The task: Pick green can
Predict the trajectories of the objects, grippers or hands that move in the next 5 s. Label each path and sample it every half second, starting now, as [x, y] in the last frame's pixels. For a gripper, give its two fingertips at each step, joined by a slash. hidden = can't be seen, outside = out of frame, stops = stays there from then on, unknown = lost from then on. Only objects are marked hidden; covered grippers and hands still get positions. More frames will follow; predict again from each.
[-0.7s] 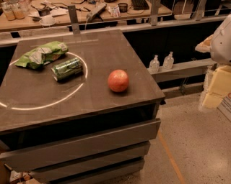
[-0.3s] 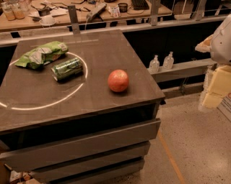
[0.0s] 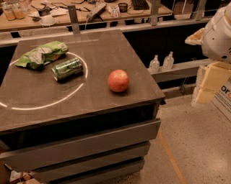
green can: [67, 69] [67, 69] [67, 69] [67, 69] [67, 69] [67, 69] [67, 69] [67, 69] [67, 69] [69, 72] [69, 63]
robot gripper: [197, 105]/[186, 41] [165, 87]/[152, 22] [150, 78]/[135, 13] [138, 72]/[122, 11] [119, 63]/[102, 8] [100, 71]/[81, 25] [88, 78]/[69, 39] [80, 80]/[60, 49] [79, 82]/[56, 57] [75, 81]/[60, 68] [72, 72]/[60, 60]

